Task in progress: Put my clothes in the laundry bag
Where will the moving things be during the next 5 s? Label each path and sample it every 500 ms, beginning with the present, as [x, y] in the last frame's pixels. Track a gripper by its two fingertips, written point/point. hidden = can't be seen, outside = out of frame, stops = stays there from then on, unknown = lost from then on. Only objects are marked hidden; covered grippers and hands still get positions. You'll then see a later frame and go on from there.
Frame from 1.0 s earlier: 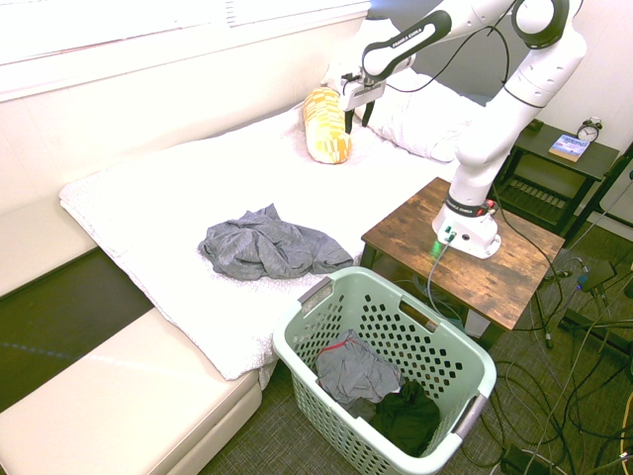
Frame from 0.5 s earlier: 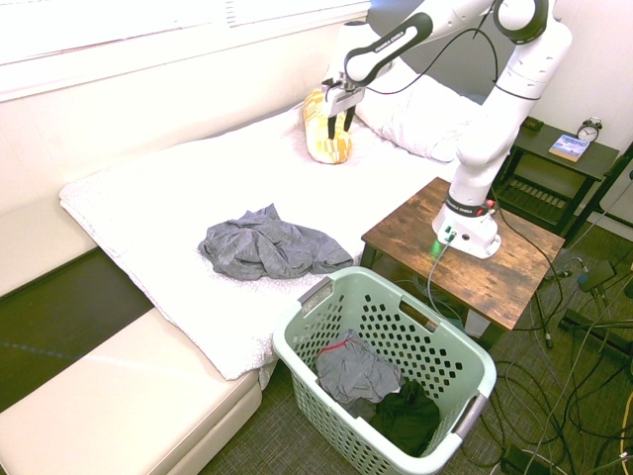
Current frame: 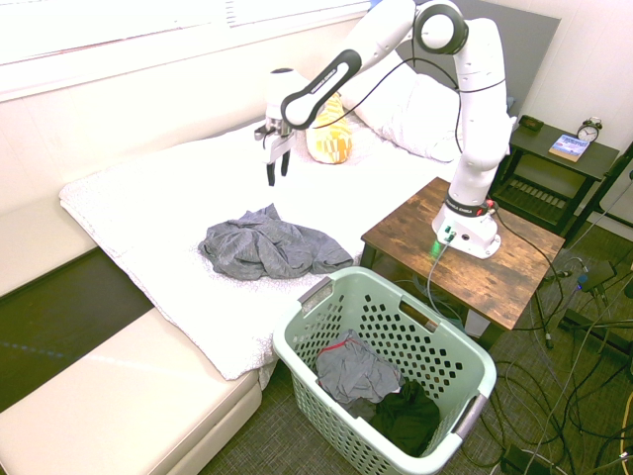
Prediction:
gray garment: [270, 248] [270, 248] [271, 248] [271, 248] [271, 248] [271, 248] [272, 248] [273, 253] [327, 276] [380, 298] [369, 310]
robot gripper: [272, 186]/[284, 176] [262, 210]/[272, 198] [252, 234]/[261, 220] [243, 256]/[250, 241] [244, 254]/[249, 243] [245, 252]/[248, 246] [244, 239]/[246, 235] [253, 233]/[254, 229] [334, 269]/[334, 265] [411, 305]/[410, 300] [394, 299]/[393, 287]

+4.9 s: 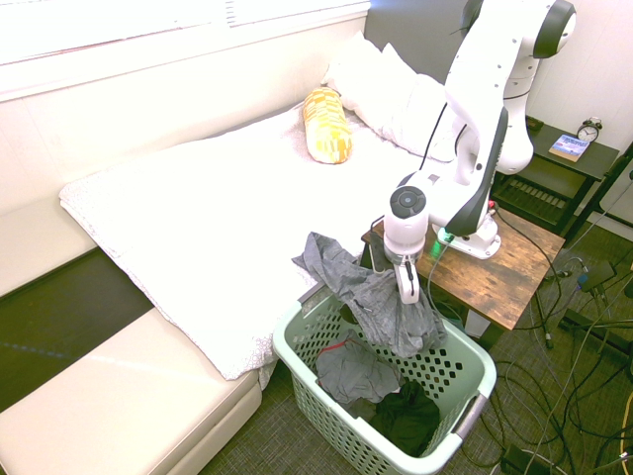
gray garment: [375, 297] [354, 345] [352, 348] [352, 348] [352, 348] [352, 348] [352, 348] [353, 348] [355, 352] [360, 359] [364, 365]
robot gripper: [405, 305]/[404, 296] [363, 283]/[364, 263] [306, 241]/[318, 226] [308, 258]/[323, 241] [309, 262]/[322, 247] [310, 264]/[321, 251] [312, 264]/[318, 256] [315, 261]/[318, 257] [329, 272]/[331, 267] [352, 295]/[353, 287] [375, 318]/[375, 306]

